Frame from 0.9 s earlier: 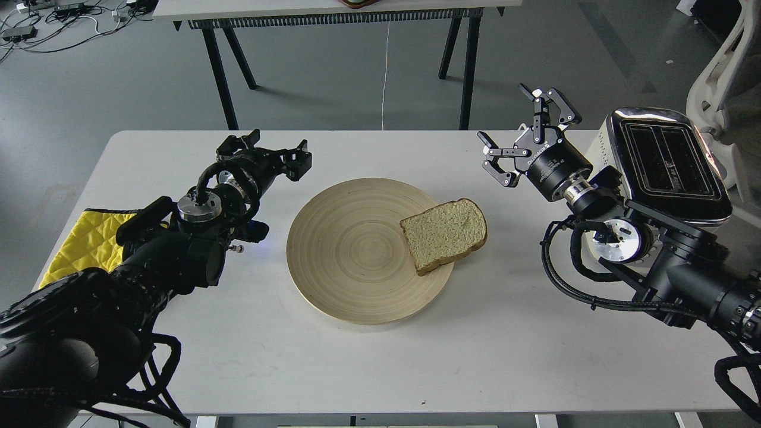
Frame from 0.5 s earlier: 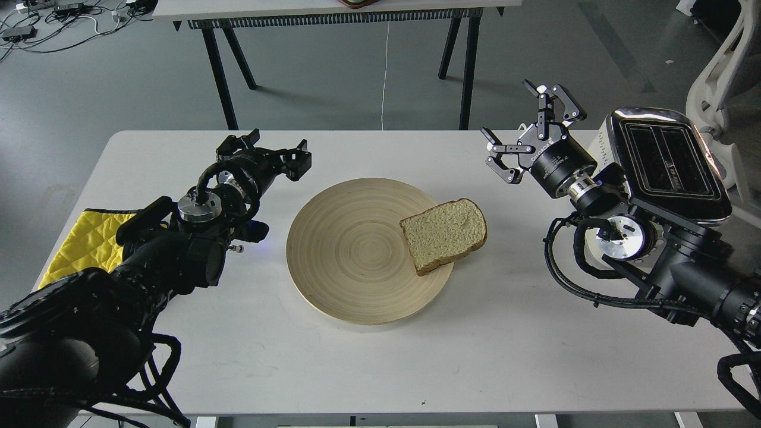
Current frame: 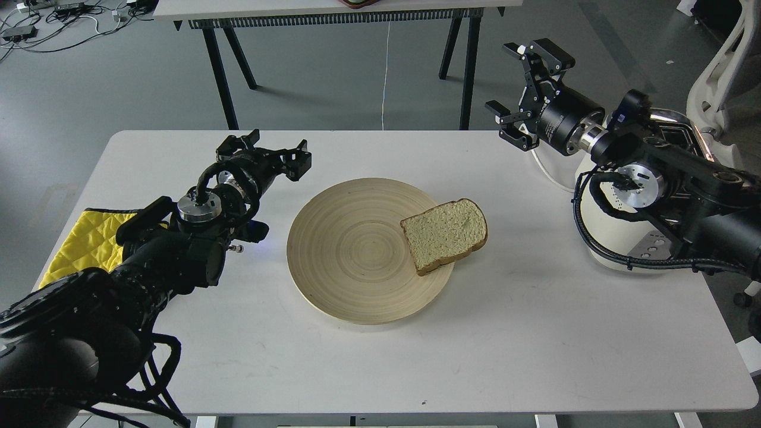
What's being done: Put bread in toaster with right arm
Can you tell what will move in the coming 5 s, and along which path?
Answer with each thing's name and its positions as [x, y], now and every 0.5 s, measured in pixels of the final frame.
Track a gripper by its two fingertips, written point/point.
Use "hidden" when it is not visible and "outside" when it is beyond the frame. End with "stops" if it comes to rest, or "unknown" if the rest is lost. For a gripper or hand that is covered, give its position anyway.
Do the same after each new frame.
slice of bread: [444, 235] [444, 235] [444, 235] [444, 235] [444, 235] [444, 235] [444, 235] [444, 235] [444, 230] [437, 174] [519, 79]
robot's right gripper: [509, 51]/[492, 103] [501, 97]/[522, 133] [508, 155]/[536, 183] [494, 180]/[523, 206] [476, 194]/[504, 219] [469, 200]/[492, 220] [469, 209]/[486, 224] [473, 213]/[482, 221] [477, 210]/[478, 211] [470, 157]/[470, 158] [555, 61]/[555, 61]

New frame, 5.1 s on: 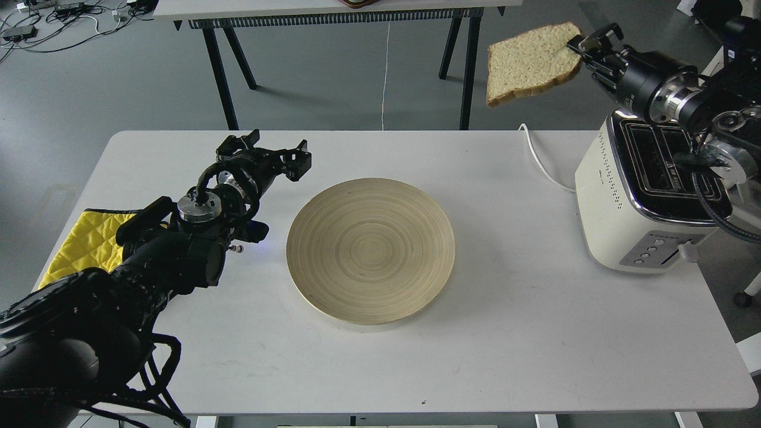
slice of bread: [533, 63] [654, 40] [737, 90] [706, 121] [700, 132] [693, 143] [684, 146] [664, 152] hidden hidden [659, 153]
robot's right gripper: [581, 44]/[581, 45] [727, 20]/[727, 20] outside [758, 96]/[758, 96] [749, 109]/[749, 110] [738, 123]/[739, 124] [716, 122]/[731, 133] [692, 110]/[730, 138] [619, 43]/[625, 92] [560, 37]/[527, 92] [541, 79]/[505, 126]

